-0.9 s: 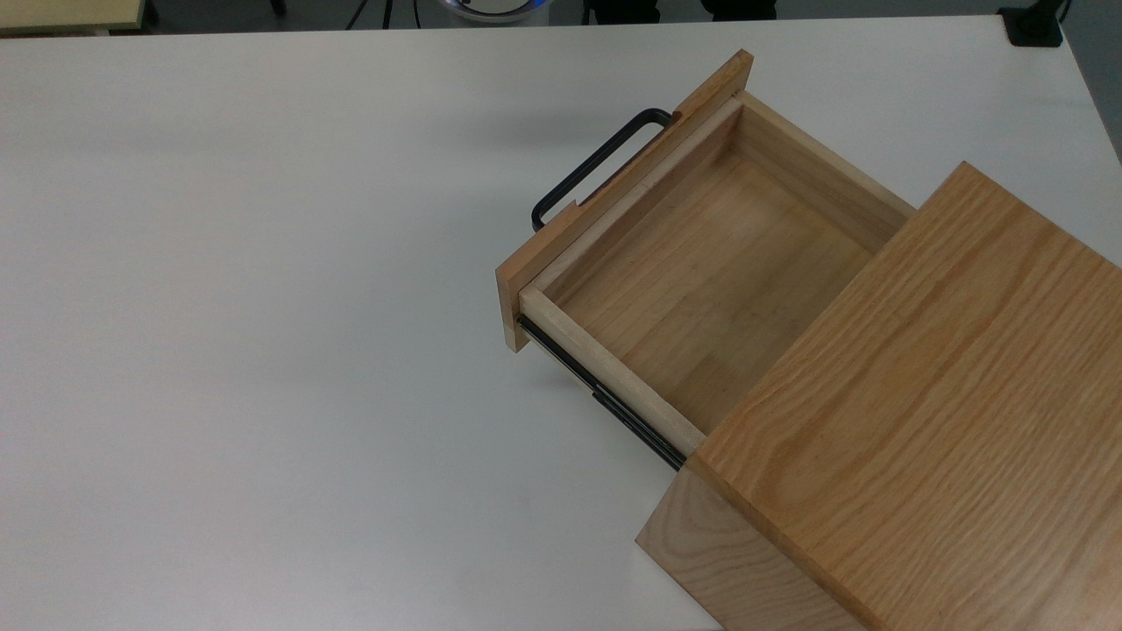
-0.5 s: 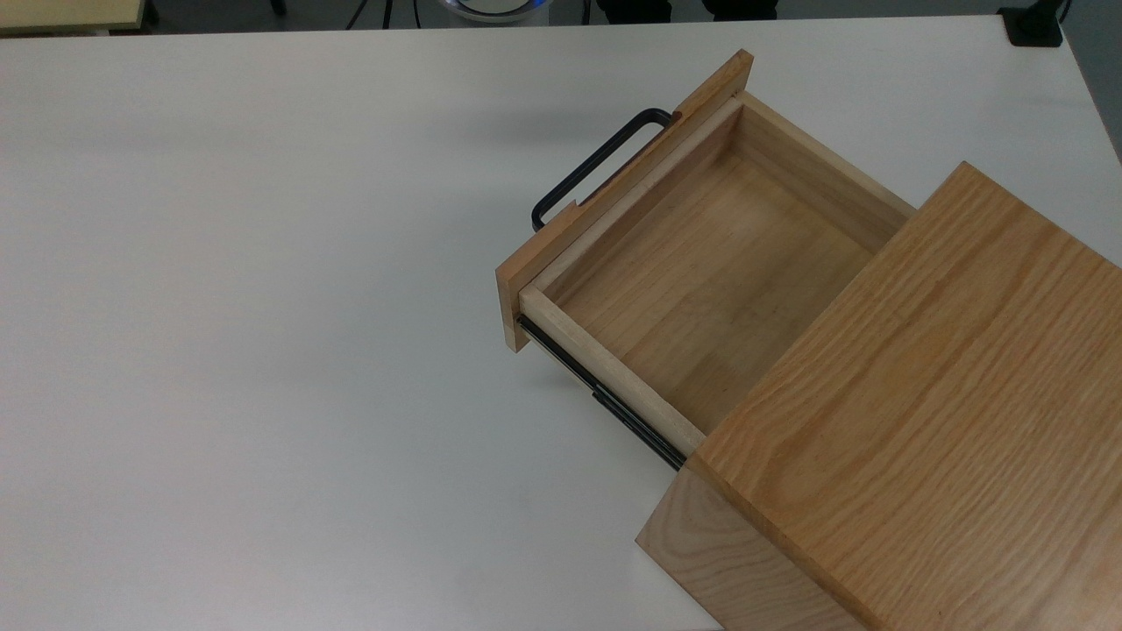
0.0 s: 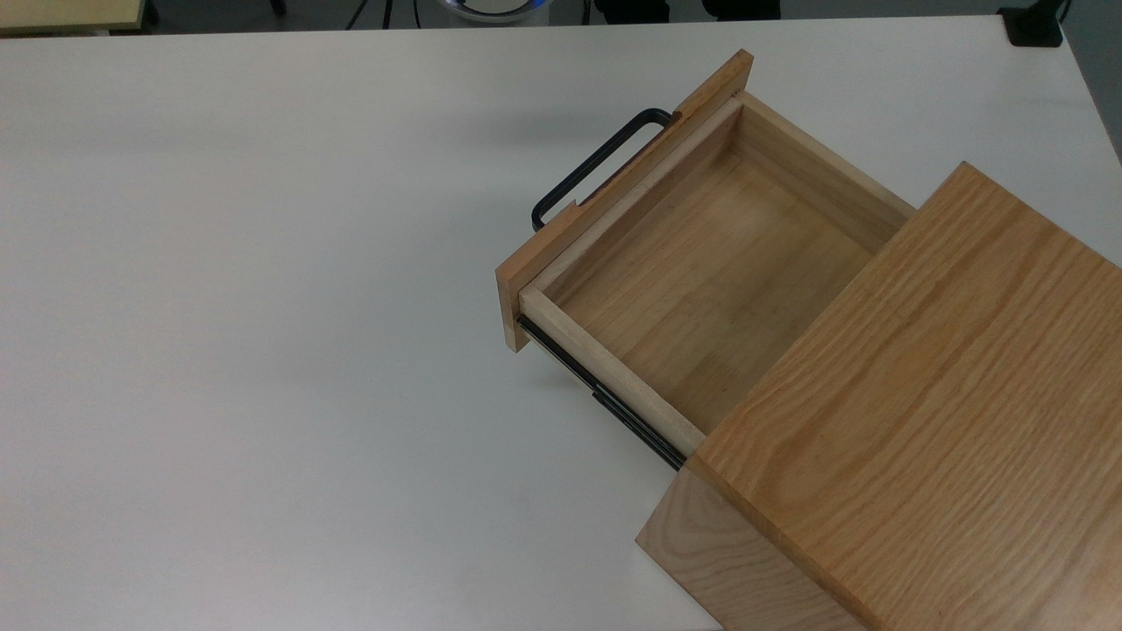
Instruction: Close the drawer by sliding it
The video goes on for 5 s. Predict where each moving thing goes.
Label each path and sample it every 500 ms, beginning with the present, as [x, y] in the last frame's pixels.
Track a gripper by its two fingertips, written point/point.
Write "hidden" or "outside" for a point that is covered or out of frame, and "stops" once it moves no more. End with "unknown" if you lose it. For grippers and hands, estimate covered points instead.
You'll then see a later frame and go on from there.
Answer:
wooden drawer with black handle: [729, 280] [729, 280] [729, 280] [729, 280] [762, 306] [844, 369] [902, 415] [924, 434] stops
gripper: outside [424, 14]/[433, 14] [440, 54]/[443, 53] [517, 143]/[517, 143] [591, 210]/[592, 210] [664, 291]/[664, 290] [736, 328]/[736, 328] [746, 335]/[747, 335] [730, 353]/[730, 353] [585, 278]/[586, 278] [457, 81]/[458, 81]

